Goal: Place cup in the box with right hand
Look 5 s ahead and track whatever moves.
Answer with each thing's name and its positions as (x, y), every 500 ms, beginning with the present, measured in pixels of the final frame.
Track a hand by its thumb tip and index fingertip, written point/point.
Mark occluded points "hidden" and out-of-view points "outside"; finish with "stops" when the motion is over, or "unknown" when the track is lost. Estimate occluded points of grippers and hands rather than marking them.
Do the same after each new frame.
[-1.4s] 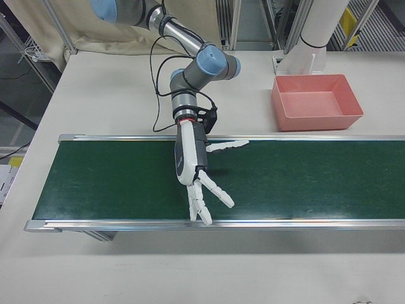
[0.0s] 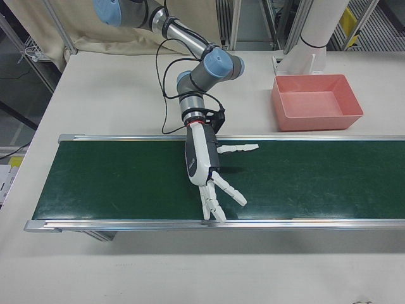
blue plastic cup: hidden hidden hidden hidden (387, 169) (362, 169) (329, 169) (297, 168) (285, 156) (273, 144) (261, 132)
white robot hand: (258, 146)/(245, 204) (257, 149)/(244, 204) (257, 150)/(244, 204) (257, 149)/(245, 203) (260, 140)/(251, 201) (263, 141)/(254, 199) (266, 145)/(257, 199) (269, 148)/(260, 198) (268, 139)/(266, 180) (266, 129)/(273, 162) (265, 119)/(279, 144)

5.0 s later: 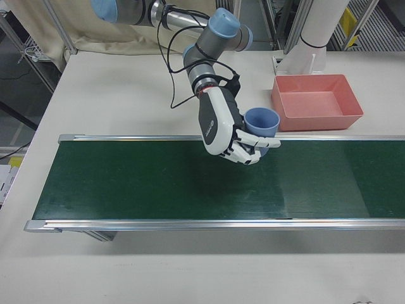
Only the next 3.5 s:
blue plastic cup: (260, 131) (292, 97) (311, 86) (328, 79) (324, 85) (320, 92) stops
white robot hand: (265, 118)/(280, 143) (295, 85)/(314, 108) (314, 73)/(332, 98) (331, 65)/(347, 93) (325, 45)/(343, 87) (313, 29)/(333, 84) (261, 50)/(270, 110) (233, 62)/(236, 125)

